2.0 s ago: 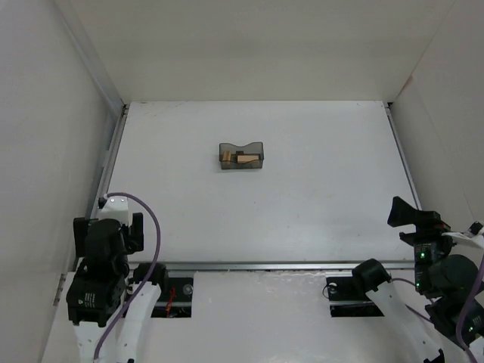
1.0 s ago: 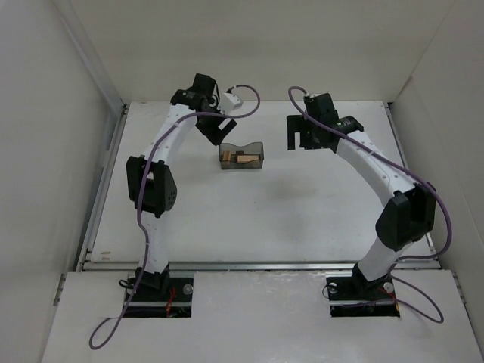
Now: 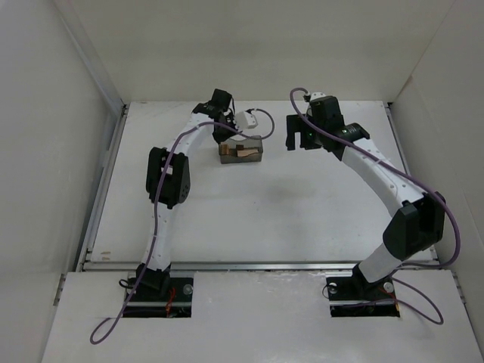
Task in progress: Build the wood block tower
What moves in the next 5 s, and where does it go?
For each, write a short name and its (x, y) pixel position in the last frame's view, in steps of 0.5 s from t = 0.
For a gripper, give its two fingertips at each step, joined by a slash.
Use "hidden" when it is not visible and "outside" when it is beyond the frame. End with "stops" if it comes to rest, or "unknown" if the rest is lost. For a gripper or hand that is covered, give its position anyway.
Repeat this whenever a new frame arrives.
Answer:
smoky transparent plastic bin: (240, 150) (240, 144) (238, 144) (236, 144) (235, 144) (234, 144) (232, 143) (234, 140) (246, 150) (244, 155) (233, 151)
striped brown wood block: (225, 150) (226, 147) (226, 149) (227, 150) (227, 150) (226, 150) (223, 149) hidden (244, 170) (246, 178) (247, 181)
dark brown arch block: (237, 150) (237, 144) hidden hidden hidden hidden hidden hidden hidden (269, 178) (269, 178)
light rectangular wood block: (247, 153) (247, 141) (246, 141) (244, 141) (244, 141) (243, 141) (242, 141) (245, 141) hidden (254, 175) (254, 175)
robot's left gripper: (224, 139)/(225, 141) (222, 138)/(223, 139) (223, 141)/(224, 143) (223, 119)/(239, 141) (214, 123)/(233, 136) (224, 126)/(241, 138) (225, 139)/(236, 146) (227, 137)/(235, 145) (235, 140)/(243, 151) (232, 152)/(240, 162) (215, 142)/(226, 145)
robot's right gripper: (288, 143)/(312, 140) (295, 138)/(321, 138) (310, 142)/(337, 146) (309, 140)/(335, 142) (277, 154)/(299, 150) (270, 164)/(289, 162) (269, 164)/(289, 161) (269, 165)/(289, 163) (279, 173)/(300, 170) (284, 174)/(305, 170) (278, 166)/(299, 163)

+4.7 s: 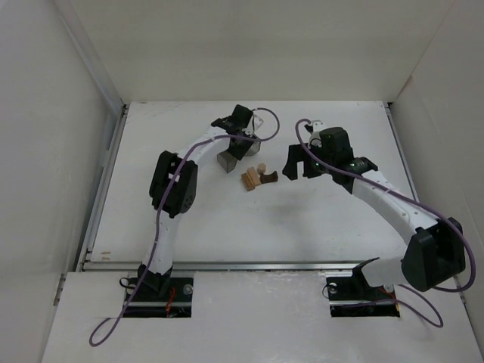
smoky transparent plastic bin: (239, 153) (229, 150) (219, 146) (215, 144) (211, 142) (213, 143) (214, 144) (213, 143) stops
robot's left gripper: (227, 148)/(237, 156) (211, 145)/(223, 146) (209, 148)/(223, 147) (197, 141)/(214, 143) (204, 136)/(222, 143) (204, 133)/(221, 145) (199, 140)/(202, 142) (198, 143)/(200, 144) (194, 148)/(207, 151) (185, 135)/(203, 139) (182, 137)/(200, 141)
robot's right gripper: (283, 171)/(304, 166) (274, 164)/(295, 165) (266, 155)/(287, 161) (259, 154)/(281, 159) (258, 159)/(280, 162) (262, 165)/(284, 168) (262, 164)/(284, 167) (263, 159)/(285, 161) (252, 165)/(270, 164) (240, 183)/(253, 178) (239, 188)/(244, 183)

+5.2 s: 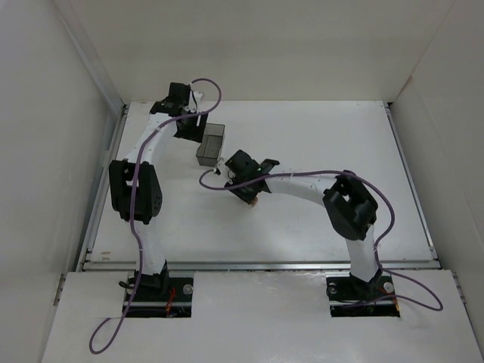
striped brown wood block: (250, 199) hidden hidden (250, 199) (250, 199) (250, 199) (250, 199) (250, 200) (254, 201) (261, 196) (262, 194)
robot's left gripper: (181, 137)/(199, 141) (179, 136)/(197, 141) (180, 141)/(198, 146) (182, 135)/(201, 141) (209, 147)/(224, 156) (175, 142)/(197, 145) (166, 140)/(188, 141) (164, 136)/(186, 136) (161, 136)/(183, 136) stops
robot's right gripper: (245, 199)/(248, 193) (250, 205)/(250, 198) (246, 205)/(246, 194) (245, 194)/(254, 170) (259, 180)/(280, 179) (230, 187)/(254, 195) (241, 194)/(266, 201) (242, 195)/(264, 198) (246, 197)/(263, 197) (256, 192)/(272, 192) (251, 195)/(274, 194)

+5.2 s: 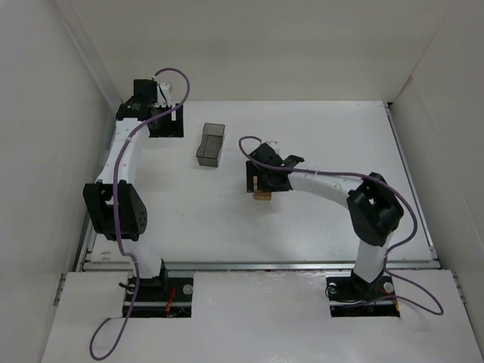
dark brown arch block: hidden (269, 178) (269, 177) (269, 175) (270, 153) (269, 139) (263, 155) (260, 161) (258, 165) (255, 166) (253, 166)
robot's left gripper: (159, 135)/(182, 135) (158, 137)/(181, 137) (157, 136)/(180, 136) (156, 135)/(179, 135) (172, 123)/(192, 127) (223, 117)/(226, 140) (259, 136)/(257, 155) (262, 146)/(261, 158) (265, 154)/(262, 168) (264, 161)/(263, 168) (261, 163)/(261, 170)
robot's right gripper: (252, 189)/(275, 188) (277, 165)/(291, 165) (273, 174)/(284, 173) (275, 174)/(278, 174) (283, 158)/(286, 157) (273, 135)/(275, 132) (267, 149)/(267, 145) (262, 157)/(262, 153) (259, 159)/(259, 155) (258, 158)/(257, 154) (261, 167)/(261, 137)

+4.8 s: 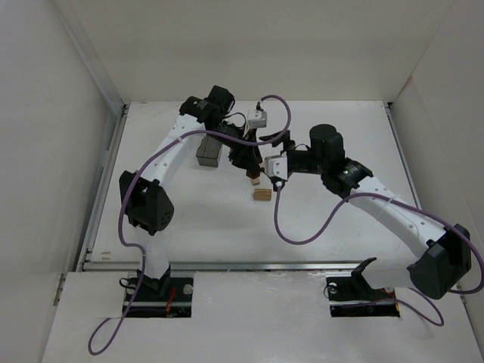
robot's left gripper: (262, 163)/(261, 170) (260, 155)/(262, 163) (267, 167)/(270, 176) (265, 169)/(270, 178) (265, 175)/(271, 182) (262, 179)/(268, 186) (264, 182)/(269, 189) (262, 179)/(266, 187) stops
robot's right gripper: (259, 168)/(258, 140) (270, 179)/(277, 149) (294, 171)/(319, 155) (297, 179)/(321, 167) (300, 183)/(324, 173) stops

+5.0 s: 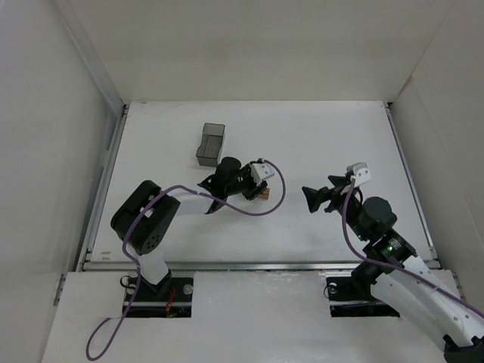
robot's left gripper: (262, 178)/(266, 187) (260, 175)/(269, 190) (255, 166)/(269, 189) (189, 138)/(219, 149) (170, 166)/(200, 172) (172, 167)/(202, 172) (174, 168)/(204, 172) stops
robot's right gripper: (302, 186)/(327, 176) (302, 186)/(326, 176) (305, 179)/(330, 173) (270, 156)/(296, 157) (251, 176)/(274, 176) (248, 183)/(270, 183) (252, 183)/(265, 183) (255, 183)/(264, 183) (257, 183)/(266, 184) (258, 184)/(267, 185) (252, 180)/(276, 179)

